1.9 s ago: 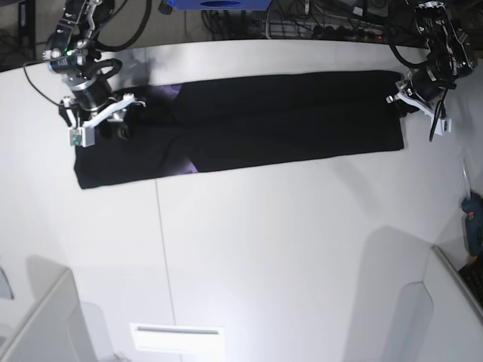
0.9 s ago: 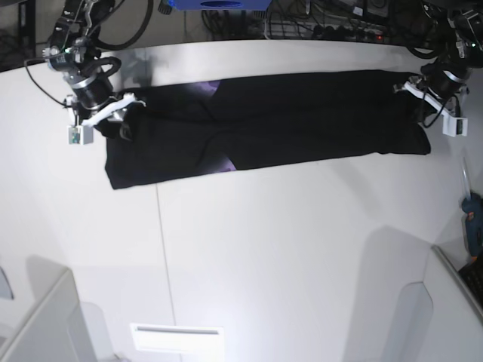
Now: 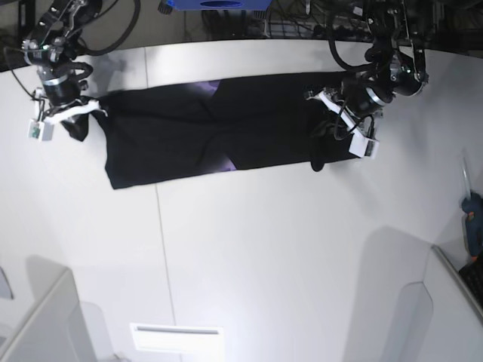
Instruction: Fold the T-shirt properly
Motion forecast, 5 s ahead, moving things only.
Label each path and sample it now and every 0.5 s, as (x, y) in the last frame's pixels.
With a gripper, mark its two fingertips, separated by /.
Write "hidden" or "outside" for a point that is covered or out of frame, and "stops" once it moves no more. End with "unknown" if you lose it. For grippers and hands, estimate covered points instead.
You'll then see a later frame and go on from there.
black T-shirt with sun print: (231, 127) (225, 127) stops
robot's left gripper: (313, 132)/(311, 131) (278, 130)/(276, 129) (269, 137)/(266, 136) (257, 131)/(254, 130) (256, 133)/(254, 132) (256, 133)/(254, 132) (266, 136)/(243, 129) (260, 152)/(243, 145) (373, 128)/(373, 128) (400, 112)/(400, 112) (389, 97)/(388, 97)
robot's right gripper: (77, 144)/(77, 144) (77, 143)/(77, 143) (77, 143)/(77, 143) (77, 144)/(77, 144) (77, 144)/(77, 144) (77, 144)/(77, 144) (77, 144)/(77, 144) (78, 147)/(78, 147) (98, 165)/(75, 162) (111, 154)/(89, 152) (115, 158)/(94, 156)

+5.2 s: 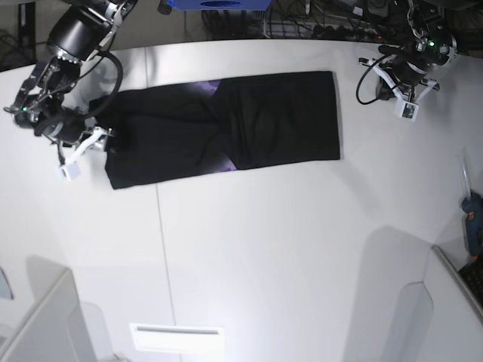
black T-shirt with sun print: (221, 127) (221, 127) (221, 127) (221, 127) (221, 127) (220, 128) (217, 130) (234, 130) (255, 126) (272, 126) (273, 125)
robot's left gripper: (377, 97)/(376, 97) (365, 106)/(365, 106) (364, 108)/(364, 108) (363, 107)/(363, 107) (343, 108)/(343, 108) (337, 123)/(336, 123) (338, 130)/(338, 130) (342, 118)/(342, 118) (341, 120)/(341, 120) (341, 120)/(341, 120) (353, 115)/(353, 115)
robot's right gripper: (122, 154)/(103, 150) (136, 150)/(117, 149) (110, 162)/(90, 160) (124, 154)/(106, 151) (130, 153)/(113, 150) (123, 148)/(119, 148) (117, 158)/(115, 158) (162, 160)/(159, 161) (227, 148)/(224, 149) (273, 144)/(270, 145) (279, 142)/(276, 144)

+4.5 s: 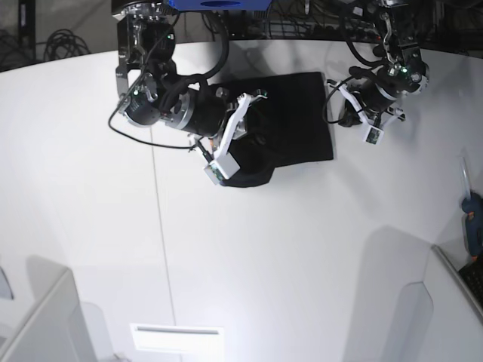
black T-shirt with sun print: (272, 126) (273, 125) (274, 125) (275, 124) (276, 124) (276, 124) (276, 124) (276, 124) (281, 122) (285, 121) (287, 120)
robot's left gripper: (341, 120)/(341, 120) (353, 115)/(353, 115) (340, 113)/(339, 113) (393, 86)/(392, 86) (399, 84)/(399, 84) (400, 84)/(399, 84) (424, 81)/(423, 81) (428, 76)/(428, 76) stops
robot's right gripper: (273, 144)/(270, 145) (279, 142)/(276, 144) (299, 130)/(296, 132) (302, 139)/(299, 141) (309, 133)/(302, 137) (331, 119)/(312, 132) (285, 147)/(285, 147) (234, 167)/(234, 167) (260, 158)/(260, 158) (319, 139)/(319, 139) (335, 132)/(334, 132)

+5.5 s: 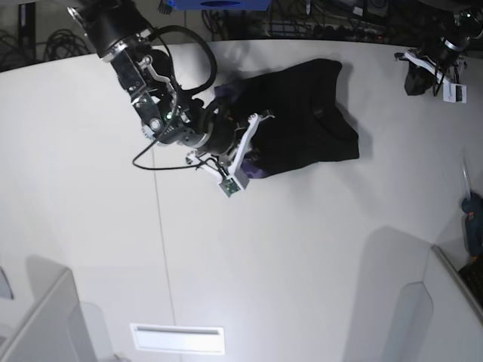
black T-shirt with sun print: (287, 120) (287, 120) (285, 120) (283, 121) (280, 119) (277, 116) (259, 120) (254, 119) (248, 117) stops
robot's left gripper: (411, 94)/(410, 94) (375, 113)/(347, 107) (341, 114)/(315, 109) (314, 114)/(310, 113) (311, 116)/(307, 114) (301, 142)/(298, 137) (262, 149)/(263, 143) (249, 145)/(250, 139) (249, 147)/(250, 141) (242, 194)/(245, 160) (284, 201)/(284, 201)
robot's right gripper: (262, 161)/(262, 161) (222, 151)/(222, 151) (214, 148)/(214, 148) (199, 152)/(199, 152) (156, 155)/(156, 155) (116, 136)/(116, 136) (115, 106)/(115, 106) (117, 98)/(117, 98) (117, 98)/(117, 98) (117, 98)/(117, 97) (116, 94)/(116, 94)

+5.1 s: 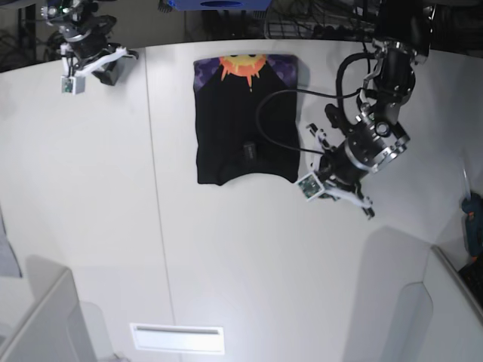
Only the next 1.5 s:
robot's left gripper: (308, 192)/(308, 192) (337, 79)/(336, 78) outside outside
robot's right gripper: (109, 88)/(109, 88) (110, 34)/(110, 34) outside outside

